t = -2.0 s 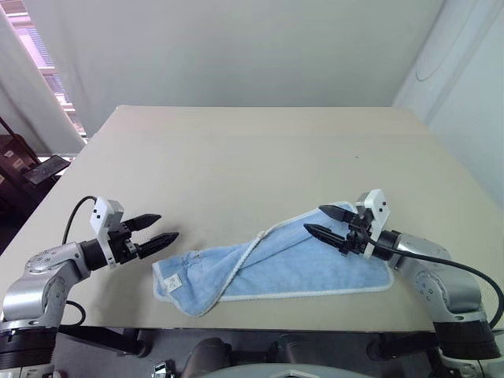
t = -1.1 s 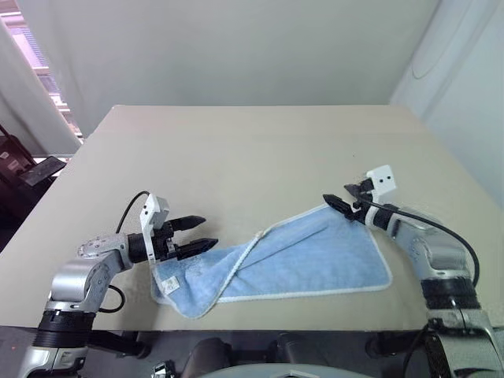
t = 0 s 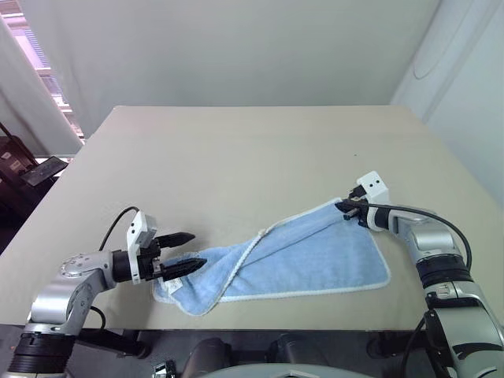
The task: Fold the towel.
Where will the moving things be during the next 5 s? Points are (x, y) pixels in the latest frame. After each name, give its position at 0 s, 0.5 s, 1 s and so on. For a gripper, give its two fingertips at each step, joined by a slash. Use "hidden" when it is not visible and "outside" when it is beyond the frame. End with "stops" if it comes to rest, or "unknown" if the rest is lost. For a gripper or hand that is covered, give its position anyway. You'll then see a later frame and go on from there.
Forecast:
light blue towel: (280, 262) (275, 216) (279, 202) stops
left gripper: (195, 235)/(207, 261) (206, 248)/(214, 280) (227, 235)/(235, 269) (228, 236)/(232, 260) (221, 234)/(223, 245) (218, 227)/(220, 237) (238, 246)/(237, 265) (235, 258)/(235, 276) (240, 255)/(241, 270) (242, 253)/(244, 267) (245, 252)/(247, 263)
right gripper: (338, 203)/(335, 205) (335, 126)/(332, 128) (332, 113)/(329, 114) (338, 115)/(336, 117) (341, 117)/(339, 119) (343, 119)/(340, 120) (341, 124)/(339, 125) stops

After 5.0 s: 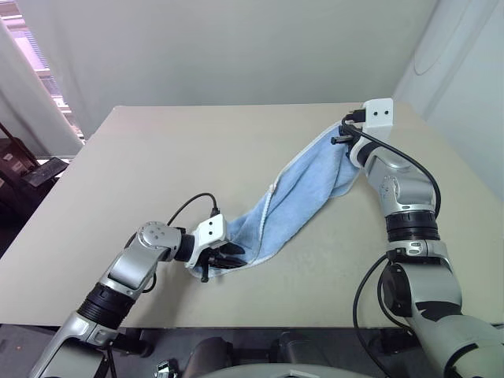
light blue towel: (282, 203) (282, 203) (282, 203) (266, 198) (278, 152) (266, 132) (262, 194) (256, 223) (258, 229) (264, 226) (266, 227)
left gripper: (245, 252)/(247, 263) (247, 255)/(249, 267) (245, 254)/(248, 260) (198, 165)/(198, 168) (185, 116)/(185, 118) (165, 95)/(165, 97) (168, 159)/(169, 162) (150, 218)/(150, 221) (155, 221)/(156, 223) (166, 207)/(167, 210) (179, 200)/(180, 202)
right gripper: (341, 127)/(339, 128) (341, 127)/(339, 128) (341, 127)/(339, 128) (362, 130)/(360, 132) (378, 116)/(376, 118) (360, 100)/(357, 101) (347, 177)/(346, 175) (355, 218)/(353, 216) (356, 224)/(354, 222) (355, 210)/(353, 208) (350, 217)/(348, 216)

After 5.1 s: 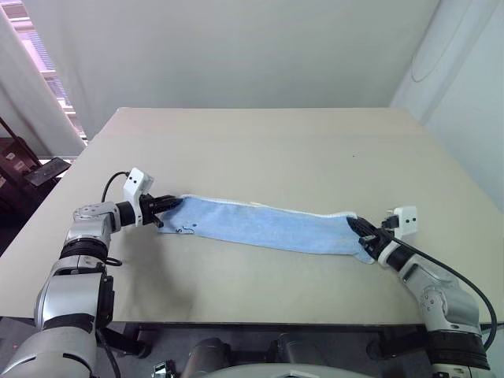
light blue towel: (266, 228) (266, 228) (266, 228) (269, 228) (272, 228) (274, 228) (271, 227) (262, 223) (248, 225) (243, 225) (243, 225)
left gripper: (181, 198)/(183, 201) (156, 183)/(176, 195) (184, 174)/(198, 188) (200, 187)/(213, 201) (210, 196)/(222, 211) (216, 203)/(229, 218) (210, 203)/(224, 217) (200, 194)/(214, 208) (198, 194)/(213, 208) (200, 190)/(215, 204) (210, 175)/(223, 191)
right gripper: (349, 218)/(346, 217) (373, 203)/(349, 202) (366, 233)/(369, 217) (366, 244)/(367, 223) (366, 251)/(363, 226) (368, 254)/(362, 230) (364, 232)/(361, 227) (325, 203)/(322, 201) (280, 228)/(278, 227) (270, 228)/(266, 229) (302, 198)/(292, 202)

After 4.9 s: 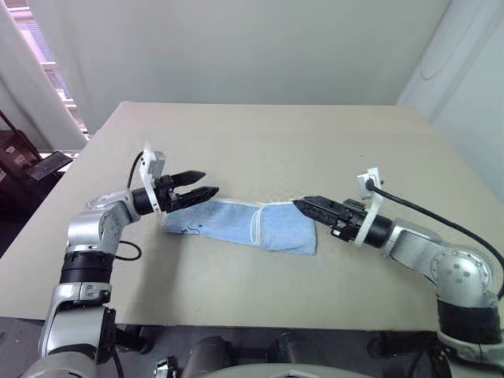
light blue towel: (243, 225) (242, 225) (242, 225) (241, 225) (241, 225) (241, 225) (241, 225) (241, 225) (245, 225) (261, 223) (270, 224)
left gripper: (206, 173)/(219, 189) (225, 182)/(237, 199) (245, 190)/(255, 208) (245, 188)/(257, 210) (192, 217)/(198, 214) (168, 235)/(177, 218) (167, 232)/(176, 212) (166, 228)/(175, 204) (178, 217)/(181, 212) (214, 194)/(216, 192) (261, 210)/(263, 210)
right gripper: (302, 198)/(293, 202) (299, 198)/(290, 202) (296, 199)/(287, 203) (298, 188)/(285, 197) (292, 180)/(279, 191) (289, 177)/(276, 188) (293, 179)/(279, 190) (298, 180)/(283, 191) (302, 180)/(286, 191) (325, 185)/(309, 195) (346, 194)/(326, 202)

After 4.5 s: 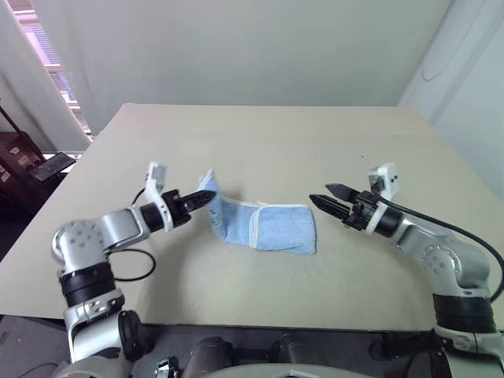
light blue towel: (261, 223) (270, 224) (279, 224) (283, 224) (285, 224) (283, 224) (282, 224) (282, 224) (282, 224) (272, 224) (266, 222)
left gripper: (214, 194)/(216, 192) (261, 210)/(263, 210) (309, 227)/(310, 228) (310, 220)/(311, 221) (264, 179)/(265, 180) (271, 214)/(272, 217) (267, 223)/(269, 224) (245, 218)/(247, 220) (243, 224)/(244, 227) stops
right gripper: (325, 185)/(309, 195) (346, 194)/(326, 202) (366, 202)/(343, 209) (368, 198)/(344, 204) (310, 184)/(306, 187) (289, 218)/(287, 219) (286, 223)/(283, 225) (317, 213)/(314, 210) (327, 235)/(318, 223) (300, 230)/(293, 220) (281, 226)/(275, 222)

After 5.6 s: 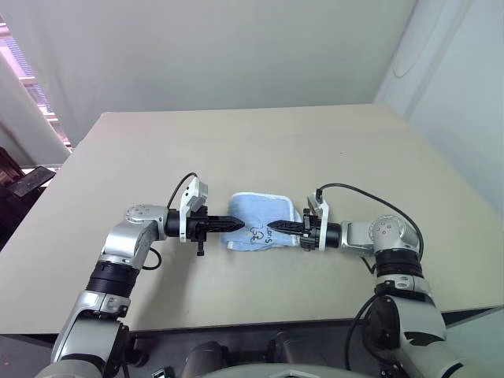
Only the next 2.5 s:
light blue towel: (260, 222) (350, 176) (416, 207) (415, 209) (416, 210) (419, 213)
left gripper: (243, 223)/(245, 225) (242, 213)/(243, 215) (247, 209)/(249, 212) (246, 209)/(247, 211) (237, 206)/(238, 208) (227, 199)/(228, 202)
right gripper: (269, 226)/(267, 224) (353, 177)/(351, 175) (421, 215)/(419, 209) (430, 227)/(429, 207) (442, 238)/(435, 221) (356, 191)/(335, 220)

